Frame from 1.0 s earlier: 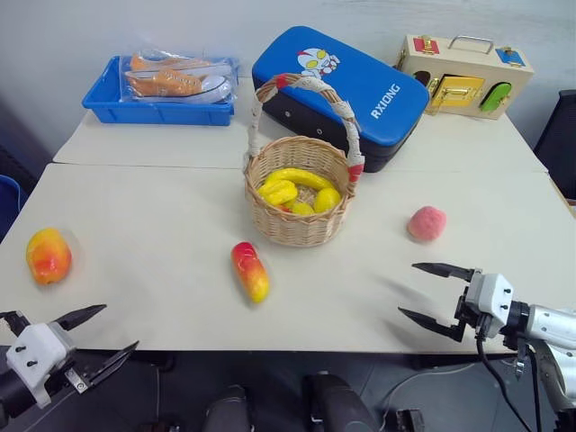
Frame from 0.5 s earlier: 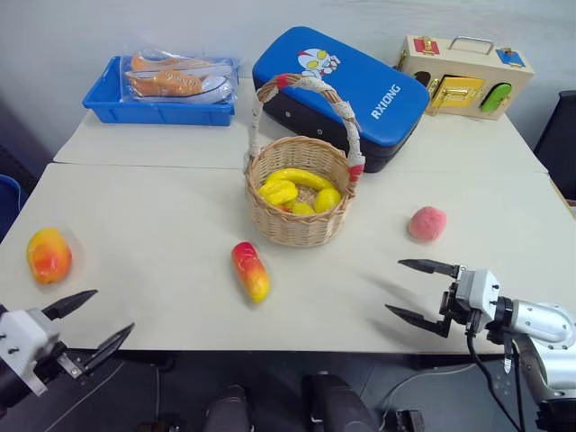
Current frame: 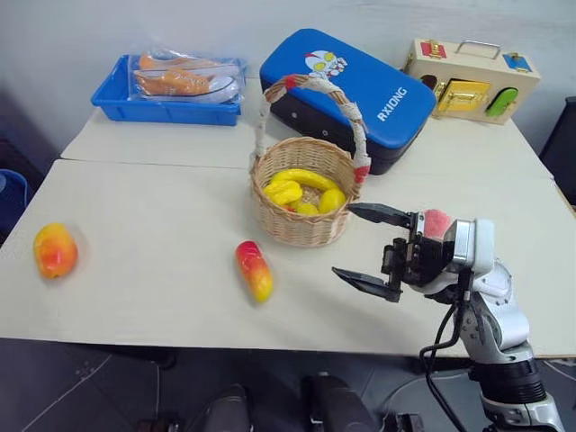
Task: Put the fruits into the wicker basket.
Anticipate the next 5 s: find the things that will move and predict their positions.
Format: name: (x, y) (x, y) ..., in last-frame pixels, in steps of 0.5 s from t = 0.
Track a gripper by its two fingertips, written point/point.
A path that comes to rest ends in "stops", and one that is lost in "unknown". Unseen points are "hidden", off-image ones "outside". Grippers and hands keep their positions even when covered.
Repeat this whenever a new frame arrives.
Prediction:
plump yellow-orange mango: (55, 251) (49, 254) (57, 238) (124, 183) (275, 185) (314, 186) (316, 186) (313, 186) (317, 186) stops
long red-yellow mango: (254, 271) (251, 273) (253, 272) (259, 271) (255, 270) (257, 269) (258, 269) (257, 271) (272, 203) (291, 181) (292, 179)
left gripper: outside (40, 235)/(4, 278) (69, 237)/(85, 242) (128, 178)/(147, 197) (261, 163)/(276, 195) (181, 198)/(188, 238) (233, 217)/(223, 259) (273, 253)/(253, 285) (277, 190)/(284, 225) (292, 154)/(312, 179) (228, 197)/(235, 236)
right gripper: (347, 207)/(331, 268) (337, 226)/(328, 286) (344, 219)/(330, 276) (375, 211)/(351, 260) (425, 209)/(386, 248) (416, 245)/(386, 289) (398, 257)/(377, 305) (395, 252)/(373, 300) (397, 249)/(372, 297) (395, 239)/(366, 284) (500, 269)/(455, 293)

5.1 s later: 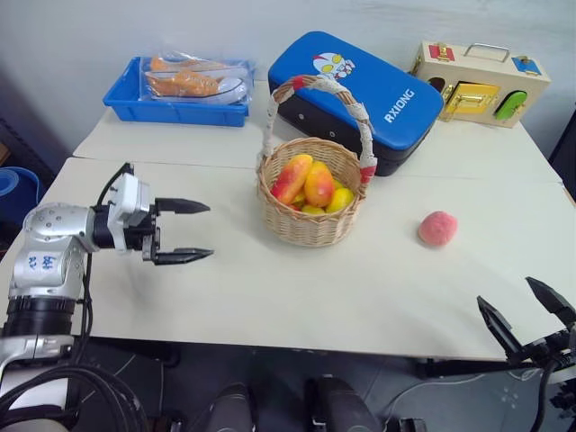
plump yellow-orange mango: (319, 186) (309, 185) (308, 182) (305, 182) (314, 182) (316, 177) (308, 176) (313, 178) (350, 185) (458, 198) (475, 201)
long red-yellow mango: (292, 179) (281, 180) (281, 178) (277, 178) (286, 179) (287, 180) (279, 179) (284, 181) (321, 183) (428, 181) (447, 180)
pink peach: (437, 229) (428, 224) (424, 222) (389, 210) (303, 182) (306, 206) (298, 204) (303, 207) (334, 210) (427, 212) (444, 209)
wicker basket: (313, 180) (301, 181) (302, 178) (298, 178) (308, 178) (309, 179) (300, 179) (307, 181) (344, 185) (451, 191) (467, 191)
left gripper: (211, 209)/(214, 252) (228, 210)/(232, 260) (228, 213)/(234, 263) (215, 215)/(226, 264) (198, 216)/(215, 259) (196, 208)/(215, 252) (197, 201)/(214, 245) (207, 201)/(222, 245) (218, 199)/(232, 243) (240, 193)/(249, 236) (218, 204)/(227, 246)
right gripper: (527, 277)/(478, 296) (486, 178)/(446, 196) (430, 193)/(405, 209) (385, 197)/(367, 217) (306, 166)/(285, 194) (364, 199)/(343, 237) (390, 189)/(375, 223) (362, 161)/(353, 185) (376, 168)/(371, 176) (494, 181)/(480, 188) (543, 190)/(500, 209)

